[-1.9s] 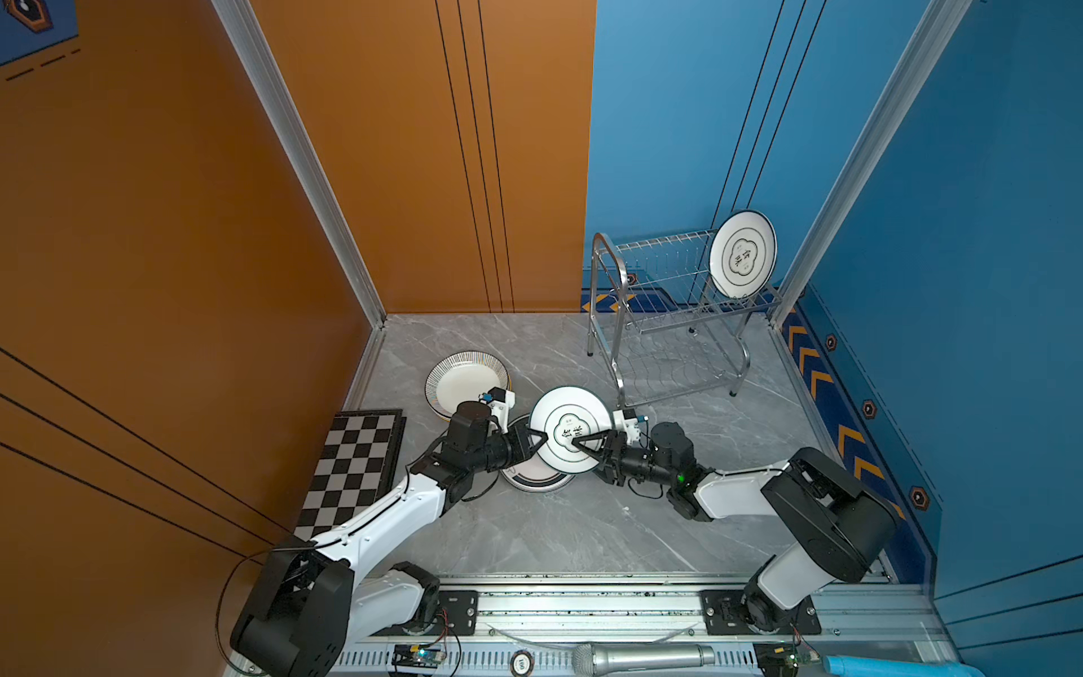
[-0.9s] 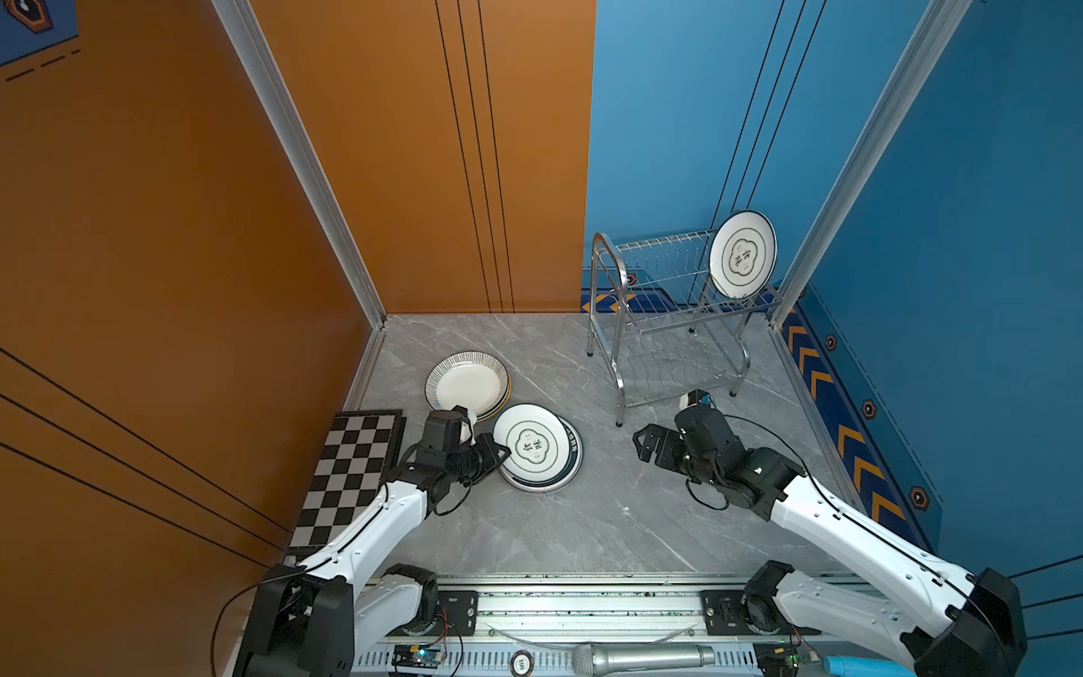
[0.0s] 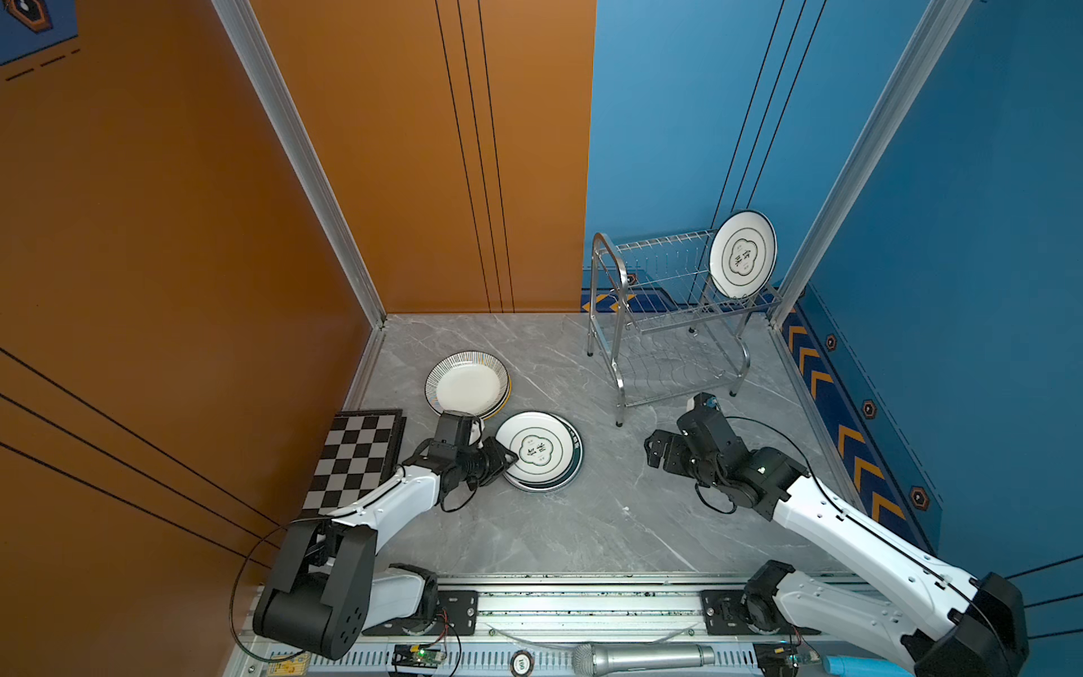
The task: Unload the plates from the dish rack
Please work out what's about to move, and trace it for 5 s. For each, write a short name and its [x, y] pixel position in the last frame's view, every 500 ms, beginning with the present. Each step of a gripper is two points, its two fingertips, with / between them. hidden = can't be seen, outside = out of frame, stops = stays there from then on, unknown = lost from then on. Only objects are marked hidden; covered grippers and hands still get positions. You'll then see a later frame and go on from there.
robot's left gripper: [510, 465]/[518, 458] [507, 465]/[523, 455] [498, 469]/[521, 459] [498, 468]/[523, 459] [503, 465]/[529, 458] [480, 459]/[514, 449] [465, 455]/[505, 443] stops
robot's right gripper: [648, 444]/[692, 454] [650, 443]/[693, 453] [652, 442]/[695, 452] [654, 440]/[697, 450] [657, 438]/[701, 449] [697, 390]/[740, 406] [749, 279]/[794, 295] [749, 245]/[790, 260] [746, 251]/[771, 261] [748, 258]/[765, 264] [754, 263]/[764, 266]

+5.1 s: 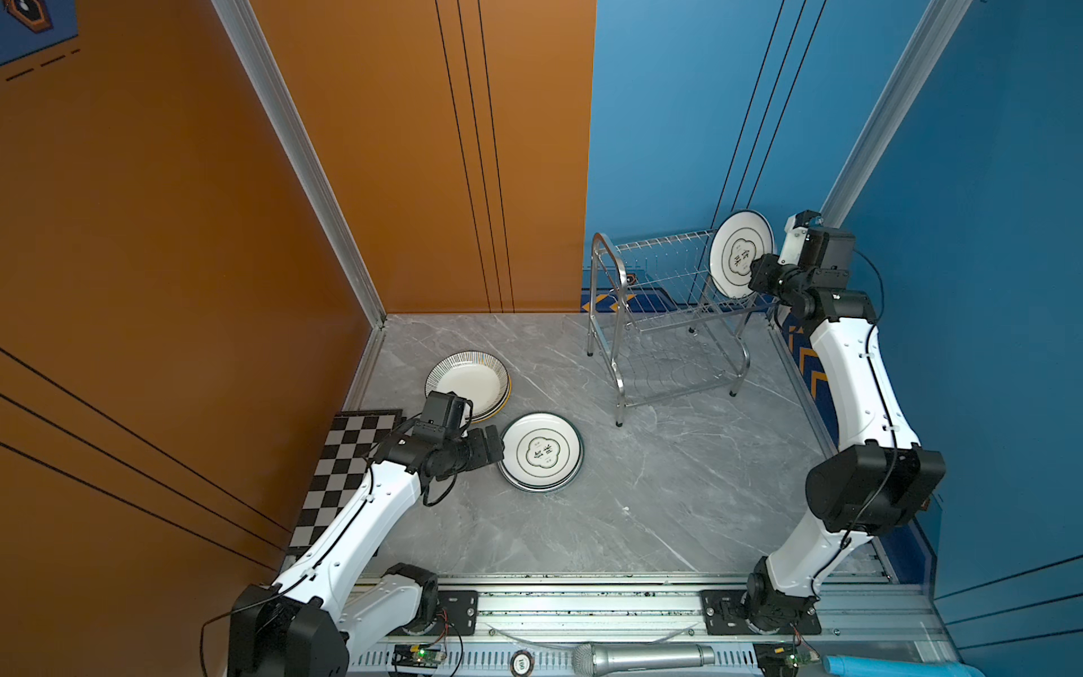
white plate with dark rim: [741, 254] [739, 254] [742, 258] [742, 260] [737, 262] [733, 266] [734, 266] [733, 266] [734, 266] [742, 271] [742, 276]
chrome wire dish rack: [675, 318] [674, 318] [673, 321] [671, 325] [669, 328] [668, 332] [668, 332] [668, 332] [667, 333] stops
robot's right gripper: [754, 264]/[763, 266] [758, 267]/[761, 268] [762, 271]/[765, 271] [759, 272]/[762, 273] [768, 276]/[770, 277] [753, 272]/[761, 274] [755, 265]/[770, 269] [750, 275]/[760, 278] [757, 281]/[759, 282] [768, 286]/[769, 287] [768, 289]/[772, 290]

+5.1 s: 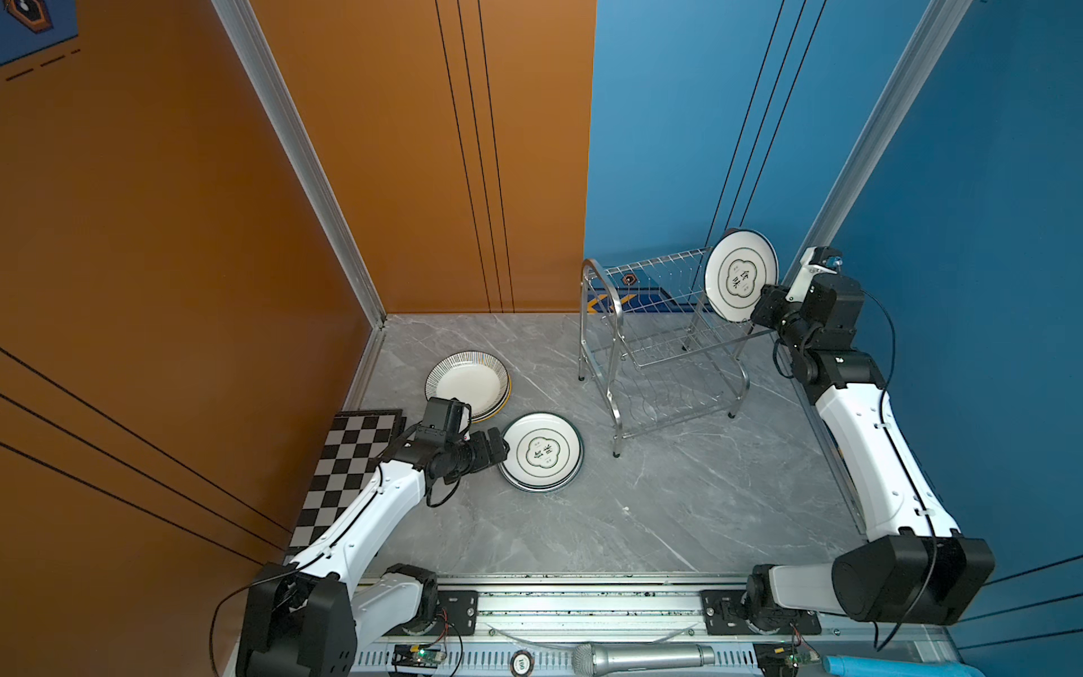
white plate with dark rim: [741, 276] [740, 275] [736, 275] [737, 275] [743, 255] [748, 270] [722, 346] [684, 419] [644, 446] [611, 453] [601, 451]
robot's left gripper: [472, 463]/[508, 447] [473, 465]/[509, 449] [473, 466]/[508, 449] [474, 464]/[510, 448] [476, 464]/[511, 447] [477, 464]/[512, 448] [493, 465]/[527, 452] [511, 472]/[544, 463] [543, 470]/[573, 465] [562, 466]/[580, 462] [573, 463]/[576, 462]
robot's right gripper: [766, 288]/[772, 290] [754, 286]/[773, 293] [751, 298]/[761, 301] [758, 302]/[761, 302] [761, 285]/[762, 286] [789, 290]/[791, 290] [748, 388]/[749, 389] [714, 452]/[714, 453] [673, 477]/[673, 478] [646, 469]/[647, 470] [632, 469]/[632, 469]

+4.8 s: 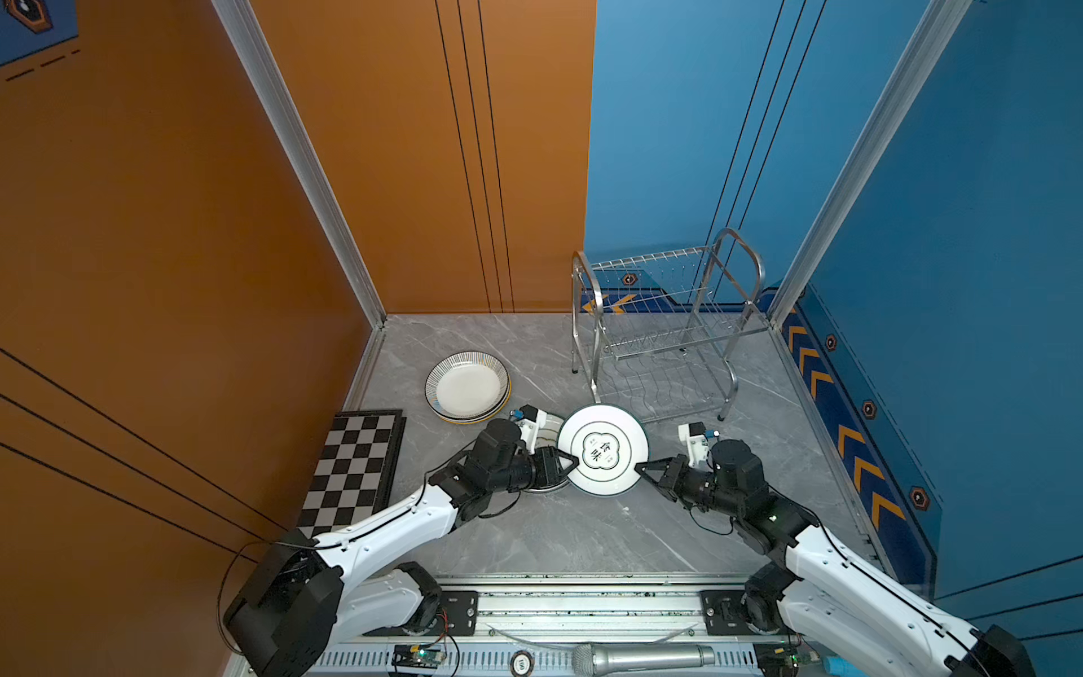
white plate with dark rim: [602, 450] [599, 452] [556, 449] [533, 443] [536, 446] stops
robot's left gripper: [569, 464]/[579, 462] [574, 463]/[575, 463] [526, 456]/[528, 455] [513, 461]/[514, 460] [515, 458]/[518, 456] [510, 464]/[523, 456] [506, 466]/[525, 460] [504, 466]/[529, 462] [484, 455]/[525, 450] [430, 426]/[475, 415] [421, 416]/[464, 413]
robot's right gripper: [637, 468]/[638, 469] [626, 468]/[633, 476] [641, 439]/[668, 457] [653, 449]/[684, 467] [653, 451]/[685, 469] [653, 449]/[684, 467] [652, 450]/[684, 467] [651, 452]/[684, 468] [669, 440]/[705, 459] [754, 424]/[800, 451] [748, 419]/[791, 440]

